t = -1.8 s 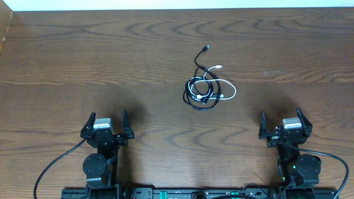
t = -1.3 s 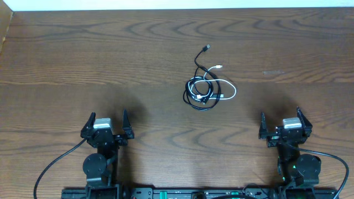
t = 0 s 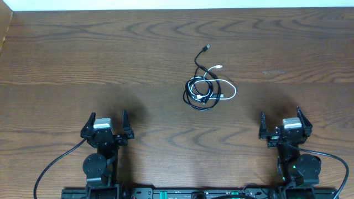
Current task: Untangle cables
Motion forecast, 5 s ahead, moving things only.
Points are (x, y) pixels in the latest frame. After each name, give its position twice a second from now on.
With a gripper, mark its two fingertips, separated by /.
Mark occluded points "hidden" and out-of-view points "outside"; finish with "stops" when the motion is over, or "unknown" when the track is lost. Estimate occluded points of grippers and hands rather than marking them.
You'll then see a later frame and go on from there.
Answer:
robot's left gripper: (95, 114)/(124, 112) (95, 114)/(124, 112) (96, 115)/(124, 111) (98, 119)/(125, 114) (103, 117)/(129, 111) (107, 118)/(133, 110) (107, 111)/(134, 102) (115, 88)/(142, 80) (145, 71)/(172, 70) (165, 85)/(189, 83) (172, 92)/(192, 91)
robot's right gripper: (263, 112)/(295, 108) (263, 112)/(295, 108) (263, 112)/(296, 108) (266, 112)/(299, 110) (265, 111)/(296, 107) (263, 110)/(293, 105) (257, 102)/(287, 97) (253, 101)/(282, 96) stops

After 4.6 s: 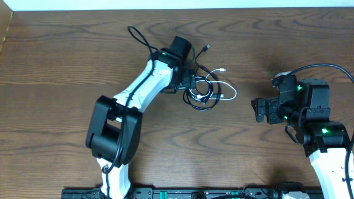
white cable: (210, 87) (210, 87) (209, 88) (207, 103) (199, 95) (207, 97) (215, 99) (214, 111) (213, 117) stops
black USB cable: (202, 83) (202, 83) (200, 85) (200, 93) (198, 87) (209, 90) (219, 93) (221, 101) (218, 108) stops
black cable with small plugs: (202, 91) (202, 91) (200, 92) (199, 97) (197, 88) (193, 85) (189, 81) (187, 87) (191, 100) (197, 109) (197, 109)
robot's left gripper: (167, 87)/(190, 85) (175, 93)/(192, 92) (187, 97)/(191, 97) (193, 91)/(194, 91) (204, 68)/(205, 68) (210, 71)/(211, 71) (136, 63)/(137, 63) (118, 56)/(119, 55) (130, 70)/(148, 61) (176, 88)/(194, 87) (196, 101)/(212, 103)
robot's right gripper: (253, 101)/(282, 96) (253, 101)/(282, 96) (253, 102)/(282, 96) (245, 93)/(271, 87) (227, 96)/(242, 93) (230, 96)/(230, 96) (284, 104)/(284, 104) (286, 95)/(296, 100) (228, 92)/(246, 93) (225, 116)/(242, 116) (226, 120)/(240, 120)

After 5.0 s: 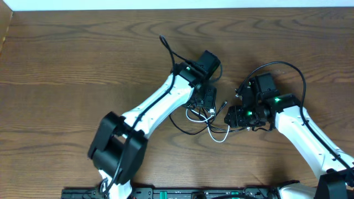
white cable: (213, 117) (212, 117) (210, 115) (208, 113) (206, 111) (240, 102) (275, 93) (285, 94) (280, 101) (267, 109) (263, 112)
black USB cable: (217, 111) (215, 109) (212, 107) (210, 105) (207, 103) (207, 98) (207, 93) stops
black cable with small plugs: (197, 109) (193, 107) (191, 104) (188, 100) (186, 97) (185, 98) (184, 99) (186, 98) (187, 97) stops
robot's left gripper: (196, 101)/(212, 103) (195, 96)/(196, 96) (196, 75)/(197, 75) (196, 75)/(197, 75) (171, 78)/(172, 78) (150, 73)/(151, 73) (144, 73)/(145, 72) (143, 73)/(145, 73) (164, 77)/(184, 75) (197, 94)/(216, 97) (211, 98)/(226, 101)
robot's right gripper: (226, 120)/(240, 120) (228, 120)/(238, 120) (223, 121)/(232, 122) (213, 117)/(221, 118) (236, 123)/(236, 123) (308, 66)/(308, 66) outside outside outside (311, 86)/(322, 91) (285, 80)/(304, 87)

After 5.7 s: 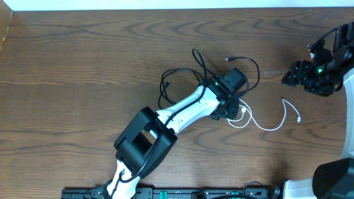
white cable: (258, 115) (258, 115) (256, 114) (253, 113) (252, 113) (252, 113) (252, 113) (249, 115) (249, 112) (261, 93) (272, 75)
robot's left gripper: (224, 113)/(233, 114) (222, 113)/(230, 114) (222, 112)/(229, 113) (218, 108)/(226, 109) (214, 107)/(222, 107) (191, 108)/(200, 108) (182, 108)/(190, 108) (181, 108)/(190, 108) (188, 105)/(197, 104) (192, 108)/(201, 108) (188, 114)/(196, 114)
robot's right gripper: (284, 80)/(303, 87) (283, 80)/(303, 87) (283, 80)/(303, 87) (283, 80)/(303, 87) (281, 82)/(302, 89) (248, 93)/(268, 93) (230, 106)/(245, 99) (236, 108)/(240, 106) (241, 105)/(241, 105) (258, 88)/(258, 88) (314, 39)/(314, 39)

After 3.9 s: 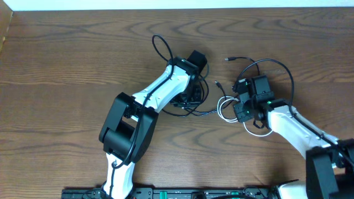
white cable: (247, 116) (258, 97) (269, 78) (315, 65) (326, 69) (329, 75) (332, 71) (335, 67) (296, 102) stops
black USB cable: (209, 92) (208, 93) (208, 93) (207, 93) (210, 95) (215, 96) (217, 97) (219, 98) (217, 105) stops
robot's left gripper: (184, 106)/(193, 106) (193, 107)/(201, 107) (189, 113)/(198, 113) stops
robot's right gripper: (240, 107)/(240, 107) (252, 93)/(252, 93) (299, 49)/(299, 49) outside outside outside outside outside outside outside (327, 83)/(339, 91)

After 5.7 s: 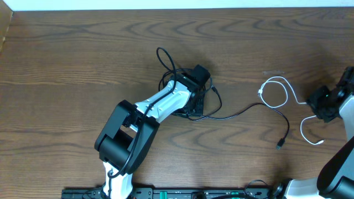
white cable: (294, 104) (306, 79) hidden hidden (346, 95) (340, 102) stops
robot's left gripper: (187, 114)/(196, 114) (187, 114)/(196, 114) (187, 114)/(196, 114) (187, 114)/(195, 114) (187, 114)/(195, 114) (186, 114)/(195, 115) (169, 102)/(185, 100) (135, 97)/(152, 90) (125, 99)/(142, 91) stops
robot's right gripper: (310, 102)/(314, 107) (331, 68)/(331, 68) outside outside outside outside (312, 64)/(332, 75) (263, 70)/(286, 73) (215, 90)/(236, 85) (205, 109)/(218, 108) (213, 111)/(213, 111)

